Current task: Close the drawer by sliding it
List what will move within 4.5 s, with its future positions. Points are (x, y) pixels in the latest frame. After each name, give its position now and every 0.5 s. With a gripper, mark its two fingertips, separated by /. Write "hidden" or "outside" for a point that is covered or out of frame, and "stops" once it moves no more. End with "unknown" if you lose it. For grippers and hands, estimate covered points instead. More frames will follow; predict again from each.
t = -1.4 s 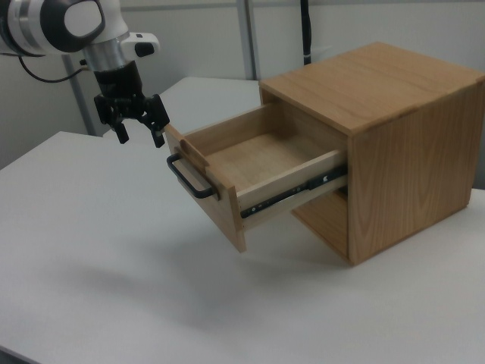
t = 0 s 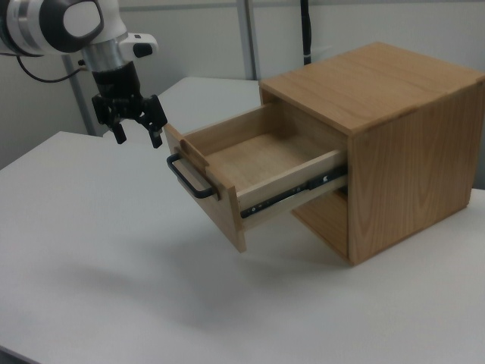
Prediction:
wooden drawer with black handle: (254, 171) (254, 171) (254, 171) (254, 171) (281, 161) (305, 152) (306, 148) (307, 144) stops
gripper: (157, 146)/(123, 143) (139, 156)/(105, 152) (135, 177)/(119, 171) (169, 190)/(169, 190) (203, 178)/(203, 178) (273, 150)/(273, 150) (290, 145)/(288, 144) (222, 137)/(210, 129) (151, 134)/(128, 123) (152, 140)/(119, 136)

